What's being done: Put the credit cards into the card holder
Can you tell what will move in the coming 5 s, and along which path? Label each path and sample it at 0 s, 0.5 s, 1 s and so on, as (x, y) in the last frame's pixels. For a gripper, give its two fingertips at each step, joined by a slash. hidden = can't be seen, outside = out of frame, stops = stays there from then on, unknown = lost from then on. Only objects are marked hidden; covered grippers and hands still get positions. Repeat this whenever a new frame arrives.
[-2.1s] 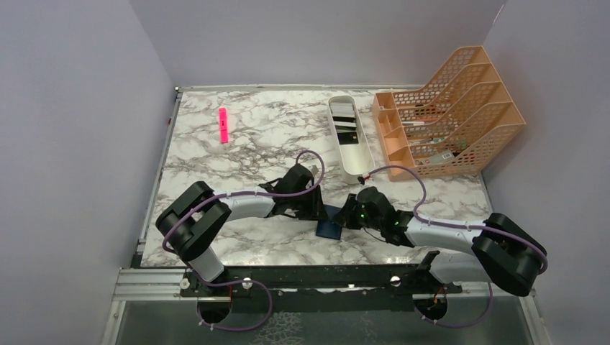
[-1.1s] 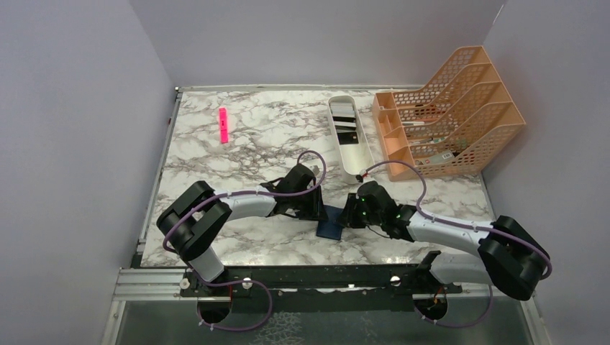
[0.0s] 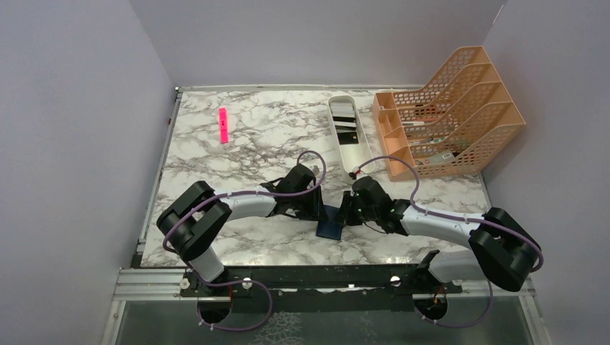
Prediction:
robot's left gripper: (320, 218)/(326, 218) (320, 218)/(326, 218) (320, 218)/(327, 217) (320, 218)/(327, 217) (320, 218)/(327, 217) (321, 218)/(327, 217) (321, 218)/(327, 217) (320, 218)/(327, 217) (319, 219)/(326, 218) (313, 216)/(321, 216) (300, 169)/(325, 171)
robot's right gripper: (335, 220)/(336, 219) (334, 221)/(335, 221) (334, 221)/(334, 221) (335, 227)/(336, 227) (335, 225)/(341, 224) (337, 222)/(340, 222) (335, 225)/(336, 225) (336, 225)/(336, 225) (333, 224)/(333, 224) (334, 221)/(339, 220) (340, 196)/(364, 191)

